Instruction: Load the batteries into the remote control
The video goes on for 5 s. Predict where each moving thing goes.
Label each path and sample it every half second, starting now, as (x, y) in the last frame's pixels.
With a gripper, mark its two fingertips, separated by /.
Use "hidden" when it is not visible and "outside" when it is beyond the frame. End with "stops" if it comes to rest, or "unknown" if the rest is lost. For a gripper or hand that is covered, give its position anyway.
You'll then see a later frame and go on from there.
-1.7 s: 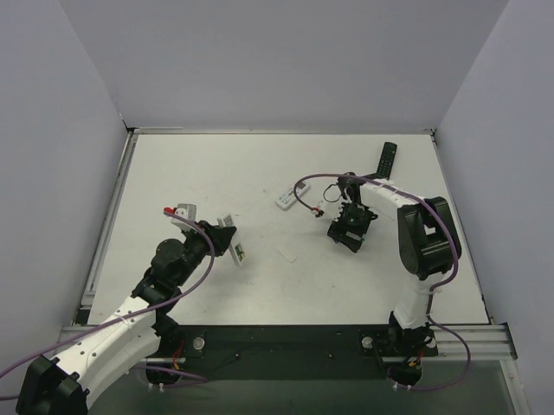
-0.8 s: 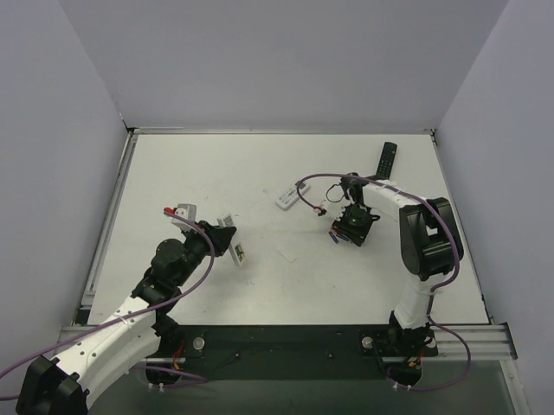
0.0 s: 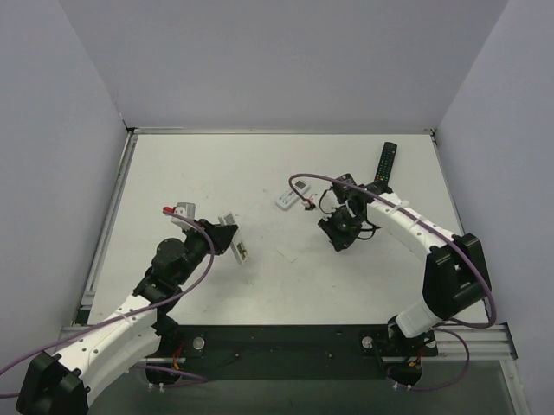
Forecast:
white remote with open battery bay: (235, 239) (245, 230) (252, 223) (256, 222) (257, 222) (257, 222) (258, 223) (259, 225) (254, 224) stops
green battery: hidden (275, 226) (271, 233) (269, 234) (268, 233) (267, 232) (268, 233) (270, 236) (266, 234) stops
robot's left gripper: (230, 225)/(236, 225) (239, 216)/(243, 215) (248, 211)/(250, 209) (253, 211)/(254, 209) (253, 210)/(255, 208) (254, 208)/(255, 206) (254, 211)/(255, 209) (254, 213)/(254, 210) (248, 213)/(249, 210) stops
robot's right gripper: (336, 249)/(336, 249) (284, 233)/(285, 233) (274, 240)/(275, 240) (273, 240)/(273, 240) (272, 245)/(273, 245) (271, 240)/(272, 239) (270, 241)/(274, 239) (271, 236)/(277, 234) (275, 231)/(280, 225) (275, 240)/(275, 237) (268, 238)/(268, 234)

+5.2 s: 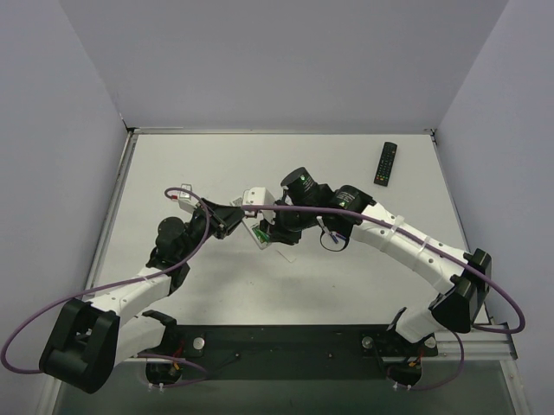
white remote with open battery bay: (251, 223) (250, 223) (247, 222) (244, 220) (243, 220) (242, 223) (241, 223) (240, 222) (239, 222) (235, 224) (218, 233)
green battery: (261, 233) (261, 233) (257, 232) (254, 230) (254, 230) (254, 232) (254, 232) (253, 231) (252, 230) (248, 233) (232, 241)
robot's left gripper: (247, 211)/(248, 208) (247, 211)/(248, 208) (245, 209)/(246, 206) (242, 208)/(244, 205) (240, 209)/(242, 206) (237, 213)/(238, 210) (236, 211)/(237, 208) (235, 210)/(236, 208) (235, 209)/(235, 206) (229, 212)/(231, 211) (209, 222)/(213, 220)
robot's right gripper: (267, 239)/(268, 236) (266, 239)/(266, 238) (262, 239)/(262, 239) (261, 237)/(261, 237) (258, 229)/(258, 229) (256, 224)/(257, 223) (263, 226)/(272, 219) (254, 228)/(261, 224) (254, 229)/(256, 228) (269, 226)/(280, 219) (280, 252)/(291, 243)

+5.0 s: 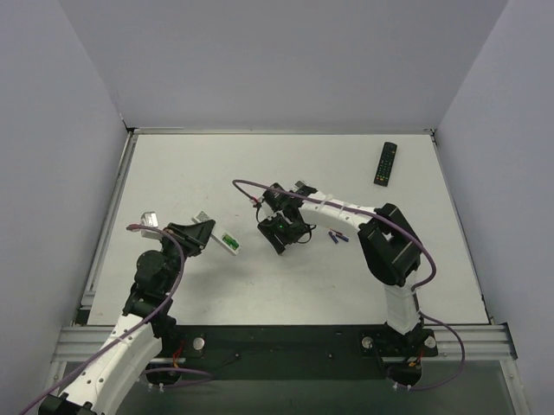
white remote with open battery bay: (217, 233) (216, 236) (215, 238) (215, 238) (215, 239) (215, 239) (215, 239) (216, 239) (217, 239) (221, 241) (230, 242)
green battery: (231, 241) (230, 244) (229, 246) (229, 247) (229, 247) (229, 247) (229, 247) (229, 248) (230, 249) (234, 250) (242, 251)
white battery cover: (287, 254) (298, 251) (309, 249) (299, 249) (293, 245) (296, 239) (297, 239) hidden hidden hidden hidden
robot's left gripper: (209, 222)/(212, 220) (207, 228)/(210, 225) (206, 227)/(209, 225) (206, 228)/(210, 226) (207, 228)/(210, 226) (207, 228)/(211, 226) (207, 228)/(211, 226) (208, 229)/(211, 227) (208, 229)/(212, 227) (211, 230)/(214, 227) (224, 231)/(226, 228)
robot's right gripper: (280, 252)/(291, 243) (281, 249)/(285, 246) (301, 251)/(314, 247) (298, 263)/(312, 259) (273, 257)/(288, 252) (274, 246)/(287, 236) (296, 244)/(304, 232) (301, 250)/(306, 240) (302, 248)/(305, 241) (302, 247)/(304, 244) (295, 246)/(298, 242)

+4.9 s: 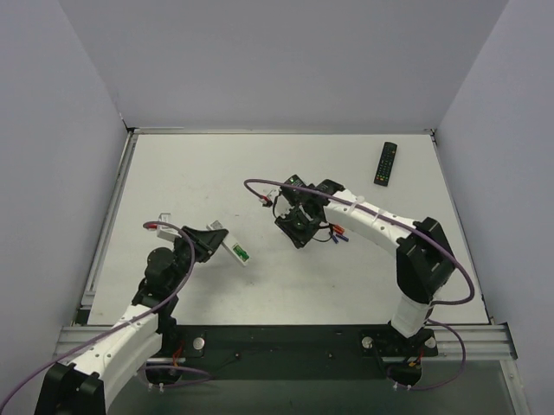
white remote with open battery bay: (229, 243) (234, 235) (245, 232) (245, 224) stops
green battery: (241, 252) (247, 244) (257, 240) hidden hidden hidden hidden hidden hidden hidden hidden
robot's left gripper: (223, 232)/(225, 229) (226, 223)/(227, 220) (239, 220)/(239, 218) (240, 210)/(240, 207) stops
robot's right gripper: (297, 246)/(300, 242) (277, 239)/(280, 235) (266, 244)/(269, 240) (269, 244)/(273, 240) (271, 238)/(275, 234) (269, 242)/(273, 238) stops

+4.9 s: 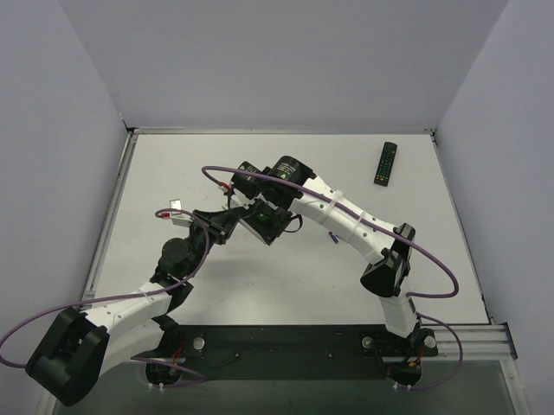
white remote with open battery bay: (246, 221) (246, 221) (246, 221) (246, 221) (247, 220) (248, 221) (249, 222) (250, 225) (250, 229) (250, 232) (254, 235)
white battery cover: hidden hidden hidden hidden (270, 237) (272, 239) (276, 244) (280, 249) stops
robot's left gripper: (241, 210)/(242, 207) (242, 211)/(242, 207) (242, 210)/(242, 207) (242, 210)/(242, 207) (242, 210)/(242, 207) (242, 210)/(242, 207) (243, 212)/(243, 209) (245, 214)/(245, 210) (246, 221)/(246, 217) (246, 225)/(246, 220) (249, 227)/(249, 222)

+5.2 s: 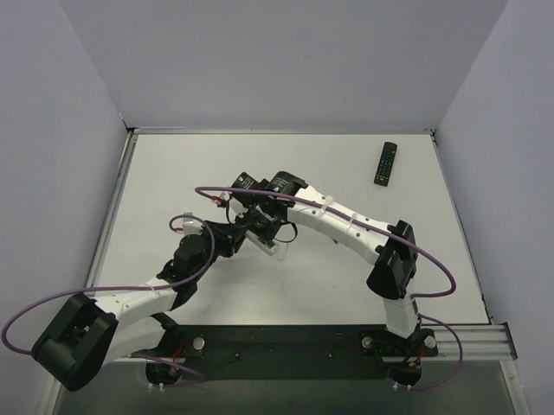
white remote with open battery bay: (254, 235) (238, 233) (228, 244) (227, 250) (230, 251) (234, 254) (239, 259) (256, 251) stops
green battery: (269, 243) (251, 240) (242, 252) (241, 258) (243, 260) (246, 263) (250, 268) (263, 259) stops
white battery cover: (282, 251) (282, 248) hidden hidden hidden hidden hidden (309, 253) stops
robot's left gripper: (249, 228)/(249, 223) (230, 224)/(231, 220) (219, 237)/(220, 233) (219, 242)/(221, 238) (223, 243)/(225, 239) (225, 244)/(227, 240) (231, 251)/(233, 247) (248, 242)/(251, 238) (247, 245)/(258, 234) (223, 257)/(242, 241) (237, 230)/(257, 227)
robot's right gripper: (264, 240)/(264, 239) (288, 243)/(297, 233) (280, 243)/(289, 234) (283, 238)/(293, 231) (303, 252)/(312, 248) (309, 251)/(312, 250) (309, 253)/(309, 253) (314, 254)/(314, 254) (314, 253)/(314, 253) (314, 251)/(314, 251) (312, 230)/(312, 230)

